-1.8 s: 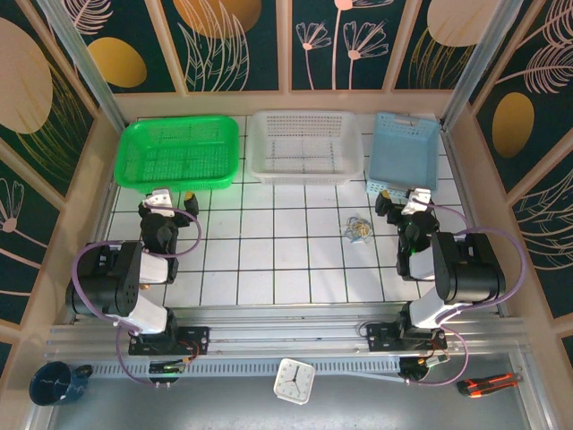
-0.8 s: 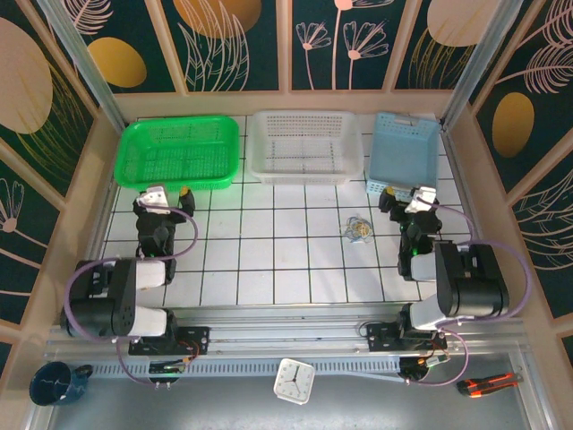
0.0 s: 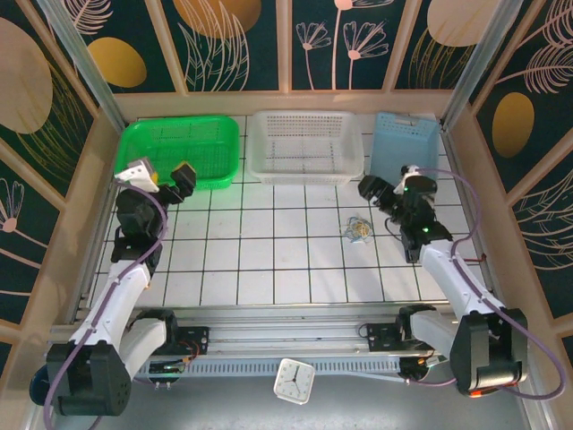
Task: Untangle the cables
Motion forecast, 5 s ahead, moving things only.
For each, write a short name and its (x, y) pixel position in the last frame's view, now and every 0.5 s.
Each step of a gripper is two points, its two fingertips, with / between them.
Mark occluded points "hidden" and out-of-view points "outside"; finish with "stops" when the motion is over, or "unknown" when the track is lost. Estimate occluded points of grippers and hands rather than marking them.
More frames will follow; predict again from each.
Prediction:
white cable: (358, 229) hidden (300, 222) (297, 223) (291, 225) (284, 226) (282, 229) (282, 232) stops
blue cable: (357, 230) hidden (299, 223) (296, 224) (291, 227) (283, 229) (280, 231) (279, 235) stops
yellow cable: (361, 230) hidden hidden hidden (287, 223) (281, 225) (280, 227) (280, 231) stops
dark blue cable: (358, 228) hidden (300, 223) (297, 224) (292, 226) (284, 227) (283, 230) (282, 234) stops
robot's left gripper: (156, 172)/(184, 163) (215, 200)/(242, 195) (212, 196)/(238, 190) (213, 199)/(238, 192) (216, 199)/(241, 193) (223, 199)/(248, 193) (229, 205)/(254, 199) (231, 207)/(255, 201) (232, 210)/(256, 203) stops
robot's right gripper: (364, 181)/(384, 193) (343, 217)/(364, 231) (262, 213)/(283, 219) (290, 193)/(312, 200) (271, 212)/(292, 216) (283, 198)/(303, 204) (292, 207)/(308, 210) (286, 208)/(296, 210) (290, 225)/(301, 227) (283, 208)/(293, 208) (279, 216)/(287, 216)

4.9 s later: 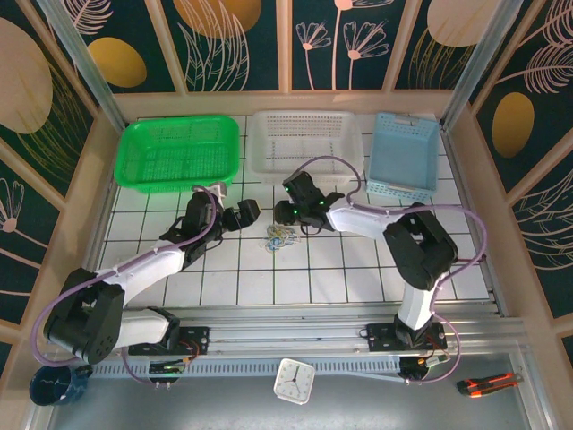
white cable: (281, 236) (281, 236) (281, 233) (276, 211) (277, 201) (281, 208) (279, 206) (278, 203) (279, 197) (299, 191) (293, 202)
blue cable: (277, 239) (277, 239) (277, 237) (275, 214) (276, 204) (281, 213) hidden hidden (281, 209) (300, 203) (292, 212)
yellow cable: (279, 235) (279, 235) (280, 233) (276, 214) (276, 207) (280, 214) hidden hidden (277, 211) (303, 208) (293, 215)
dark blue cable: (280, 237) (280, 237) (281, 235) (277, 213) (276, 205) (280, 213) hidden hidden (279, 207) (301, 204) (293, 213)
robot's left gripper: (231, 213)/(255, 206) (231, 214)/(255, 207) (231, 215)/(255, 207) (230, 217)/(254, 210) (232, 212)/(257, 209) (238, 206)/(262, 207) (254, 199)/(278, 205) (262, 201)/(282, 206) (258, 216)/(277, 220) (255, 220)/(274, 224) (255, 204)/(276, 210)
robot's right gripper: (279, 215)/(288, 214) (278, 217)/(286, 217) (282, 216)/(282, 216) (281, 188)/(281, 188) (282, 182)/(282, 182) (282, 185)/(282, 185) (281, 185)/(281, 185) (277, 188)/(277, 188) (286, 165)/(286, 165) (300, 146)/(300, 146) (295, 171)/(295, 171)

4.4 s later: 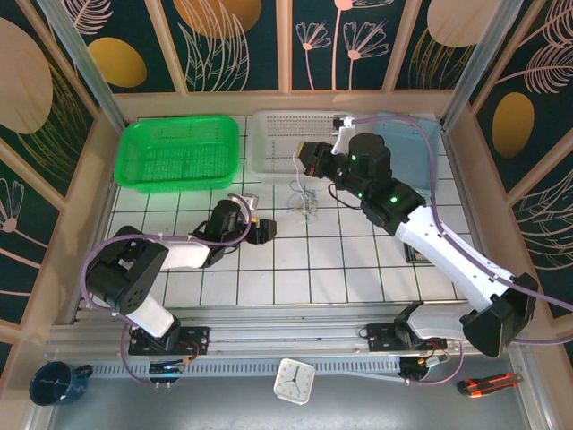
white cable: (301, 189) (294, 200) (287, 211) (279, 207) (269, 182) (276, 175) (284, 177) (292, 211) (301, 222) stops
blue cable: (302, 201) (294, 210) (286, 220) (279, 217) (275, 193) (276, 194) (277, 197) (280, 209) stops
yellow cable: (305, 207) (295, 214) (285, 221) (277, 218) (272, 200) (271, 205) (272, 207) (272, 214) stops
dark blue cable: (303, 202) (294, 211) (286, 220) (279, 216) (274, 195) (273, 198) (273, 200) (273, 210) (273, 212) stops
robot's left gripper: (256, 221)/(275, 224) (255, 207)/(276, 213) (262, 194)/(283, 201) (270, 199)/(287, 204) (274, 211)/(283, 214) (275, 221)/(275, 222) (273, 221)/(274, 221) (263, 218)/(272, 220) (248, 209)/(271, 212) (257, 192)/(280, 194) (245, 200)/(272, 200)
robot's right gripper: (300, 146)/(300, 146) (298, 165)/(298, 165) (286, 179)/(286, 179) (276, 178)/(276, 178) (269, 148)/(269, 148) (277, 126)/(277, 126) (296, 126)/(296, 126) (306, 197)/(306, 197) (319, 219)/(319, 219) (307, 237)/(315, 238) (305, 200)/(317, 203)

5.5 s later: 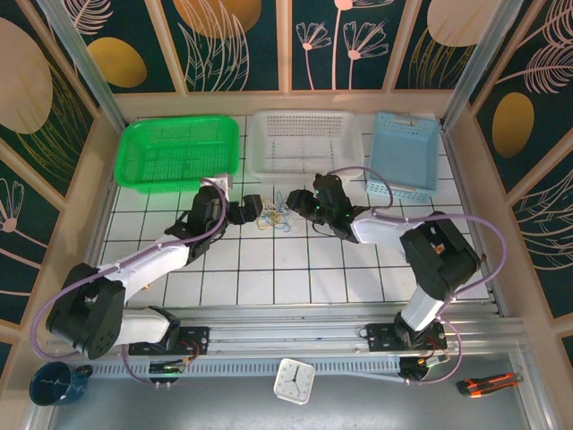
white cable: (297, 224) (297, 224) (297, 224) (297, 224) (297, 224) (297, 224) (297, 224) (293, 223) (289, 222) (285, 221) (283, 219)
blue cable: (281, 213) (281, 213) (281, 213) (281, 213) (281, 213) (281, 215) (281, 215) (276, 213) (271, 212) (268, 209) (268, 205)
robot's left gripper: (229, 201)/(256, 198) (227, 200)/(254, 197) (227, 200)/(254, 197) (226, 205)/(254, 203) (228, 206)/(253, 204) (244, 210)/(259, 208) (251, 208)/(259, 207) (255, 209)/(258, 209) (256, 199)/(256, 199) (256, 185)/(256, 185) (258, 181)/(258, 181)
robot's right gripper: (290, 200)/(300, 205) (288, 197)/(295, 203) (288, 197)/(288, 197) (286, 184)/(286, 184) (282, 194)/(288, 198) (280, 198)/(287, 202) (281, 198)/(288, 202) (281, 200)/(289, 203) (281, 205)/(289, 209) (285, 219)/(292, 222) (288, 211)/(299, 214)

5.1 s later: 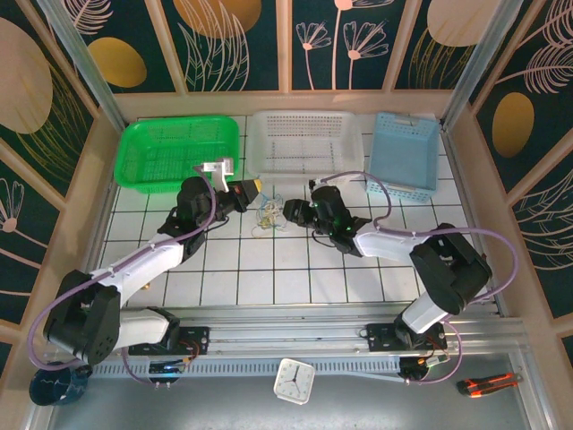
white cable: (282, 219) (280, 219) hidden hidden (295, 216) stops
blue cable: (268, 204) (268, 200) (275, 176) (275, 163) (275, 150) (273, 130) (275, 124) (284, 127) (288, 146) (287, 169) (287, 169)
yellow cable: (266, 222) (265, 221) hidden hidden (291, 225) stops
dark blue cable: (271, 213) (271, 213) hidden hidden (291, 216) stops
robot's left gripper: (258, 182)/(258, 182) (259, 179)/(259, 179) (261, 165)/(261, 165) (261, 147)/(261, 147) (257, 132)/(257, 132) (249, 110)/(249, 110) (254, 107)/(254, 107) (271, 101)/(271, 101) (279, 124)/(284, 123) (271, 121)/(295, 120) (243, 160)/(267, 158)
robot's right gripper: (286, 207)/(298, 209) (257, 210)/(268, 207) (270, 212)/(270, 212) (278, 225)/(287, 225) (280, 226)/(290, 227) (282, 231)/(293, 231) (274, 214)/(288, 214) (303, 191)/(317, 193) (321, 192)/(335, 195) (330, 193)/(344, 198) (313, 209)/(325, 212)

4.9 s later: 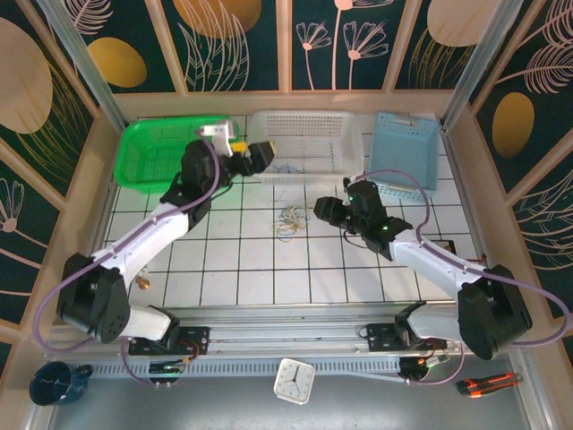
white cable: (293, 215) (293, 215) (293, 215) (295, 214) (301, 213) (309, 213) stops
yellow cable: (287, 227) (287, 227) (287, 227) (294, 232) (299, 239) (304, 246) stops
dark blue cable: (293, 219) (293, 219) (293, 219) (291, 222) (293, 228) (295, 236) stops
robot's left gripper: (246, 144)/(270, 143) (243, 207)/(261, 202) (254, 223)/(269, 220) (254, 222)/(269, 218) (258, 216)/(272, 212) (267, 228)/(278, 225) (274, 238)/(282, 236) (279, 239)/(286, 237) (276, 238)/(283, 236) (277, 242)/(283, 241) (284, 228)/(284, 228)
robot's right gripper: (317, 206)/(329, 209) (297, 224)/(308, 226) (286, 218)/(301, 219) (301, 217)/(303, 217) (322, 241)/(328, 243) (314, 238)/(319, 239) (311, 235)/(315, 236) stops

